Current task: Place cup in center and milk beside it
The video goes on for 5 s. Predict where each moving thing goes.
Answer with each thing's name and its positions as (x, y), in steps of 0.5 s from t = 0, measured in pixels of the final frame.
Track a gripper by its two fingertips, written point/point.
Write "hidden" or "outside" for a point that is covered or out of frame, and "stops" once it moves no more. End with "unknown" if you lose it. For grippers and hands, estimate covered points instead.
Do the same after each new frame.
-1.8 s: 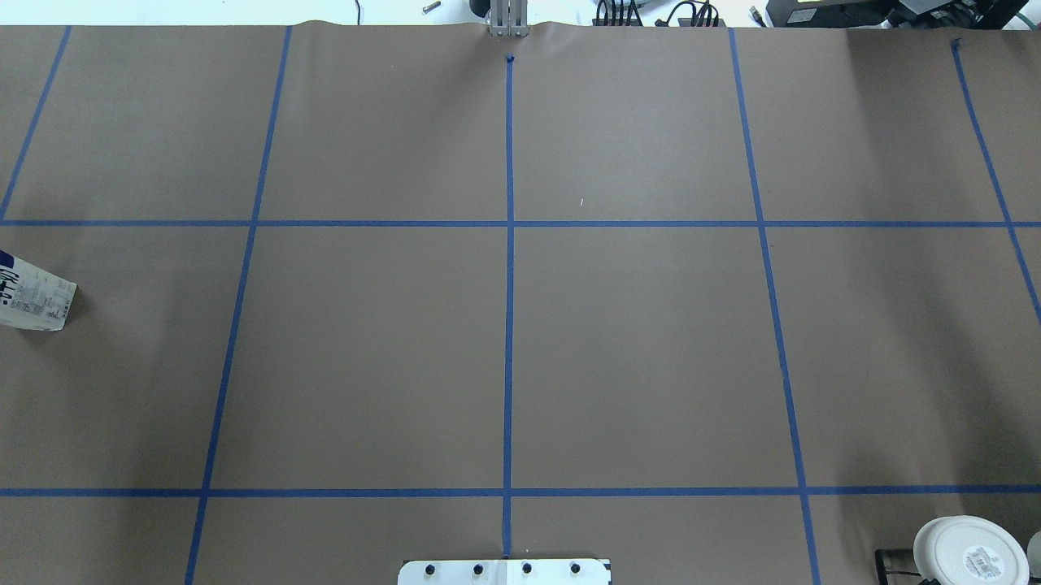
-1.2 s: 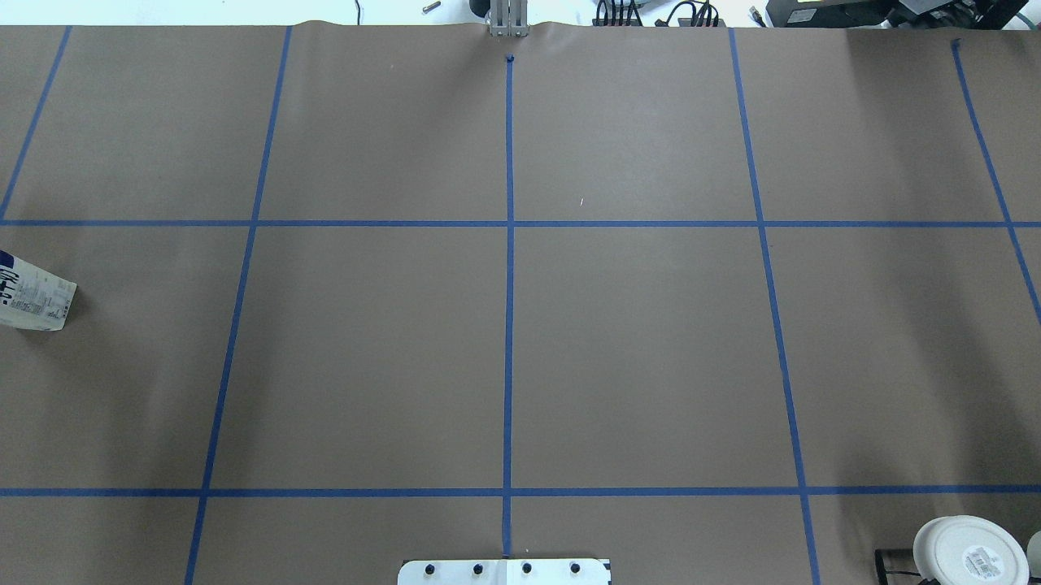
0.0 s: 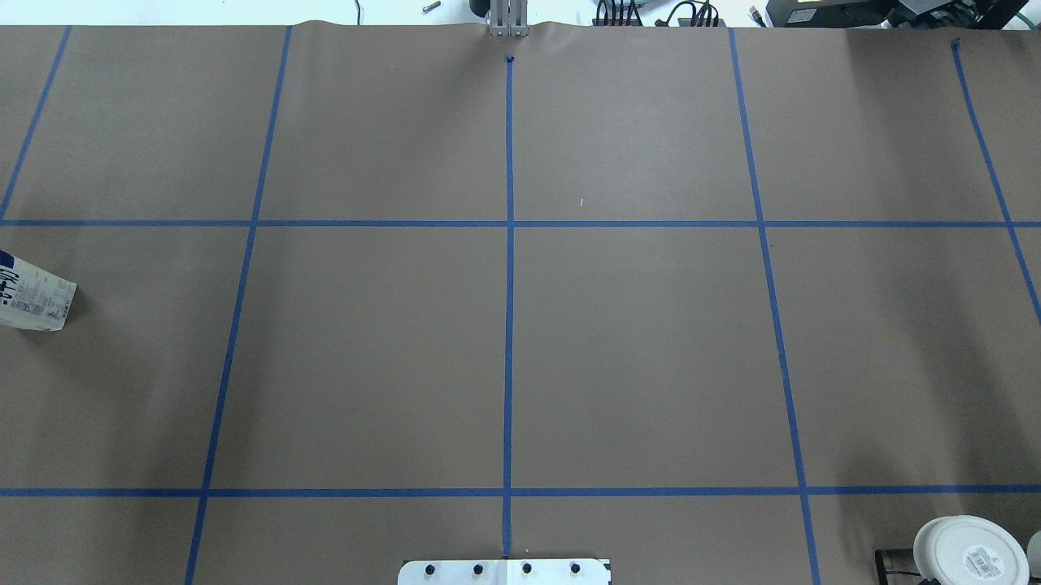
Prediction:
white mug: hidden hidden hidden hidden hidden hidden hidden hidden hidden (754, 158) (609, 152)
robot's right gripper: outside outside outside outside outside outside outside outside (1035, 214)/(1037, 215) (739, 151)/(741, 152) (585, 142)/(587, 142)

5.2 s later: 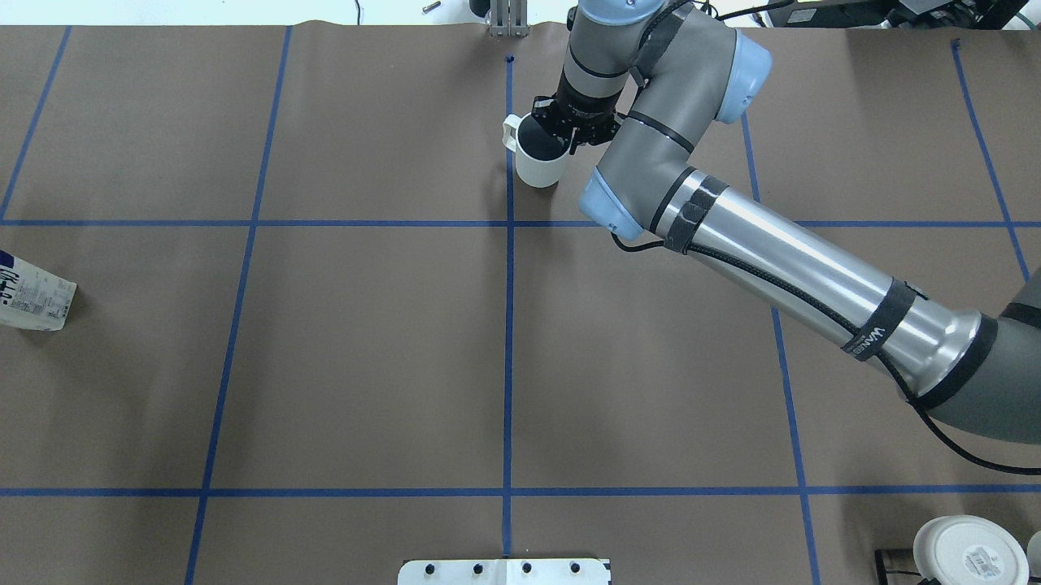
blue and white milk carton: (29, 294) (29, 294) (29, 294) (29, 294) (29, 294) (29, 294) (125, 240) (251, 168) (438, 175) (476, 170) (483, 163)
robot's left gripper: outside outside outside outside outside outside outside/(24, 226) (182, 126)/(221, 120) (410, 143)/(443, 139) (453, 143)/(485, 140) (440, 124)/(491, 118)
robot's right gripper: (569, 148)/(572, 149) (548, 149)/(564, 152) (547, 97)/(589, 110) (652, 77)/(711, 100) (671, 94)/(729, 115) (671, 111)/(728, 130) (679, 108)/(736, 127) (716, 108)/(773, 127) (791, 134)/(849, 150) (810, 148)/(869, 163) (809, 148)/(868, 163)

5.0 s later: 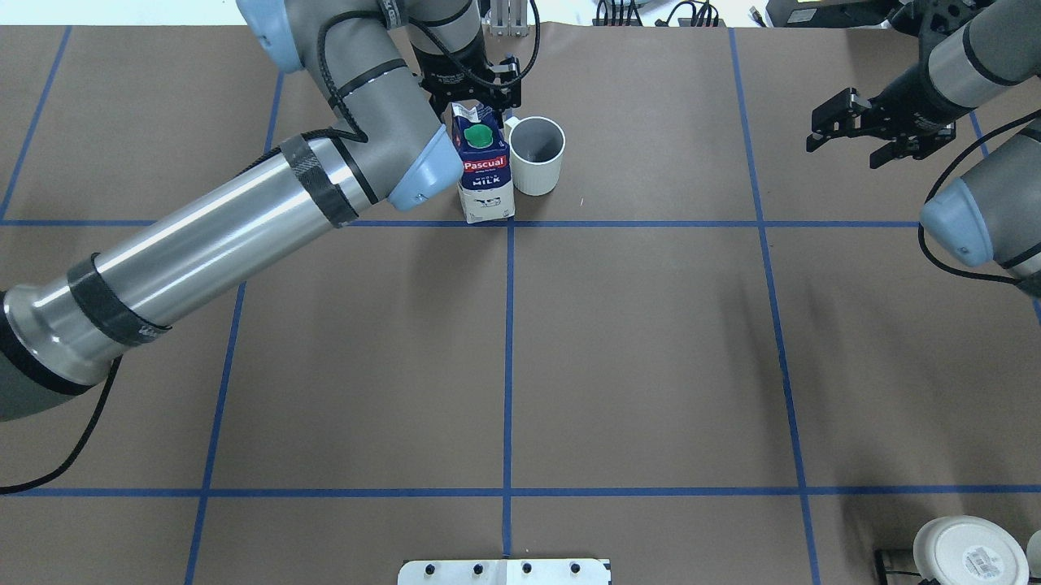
robot's left gripper: (443, 128)/(492, 122) (255, 123)/(323, 118) (1, 186)/(72, 198) outside outside outside outside outside outside/(17, 143) outside/(40, 123) outside/(37, 127)
robot's right gripper: (809, 148)/(868, 163) (829, 154)/(888, 167) (960, 170)/(1018, 176) (1039, 212)/outside (1005, 191)/outside (994, 177)/outside (985, 168)/outside (954, 160)/(1008, 153) (897, 113)/(950, 105) (871, 102)/(924, 94) (878, 105)/(931, 97)

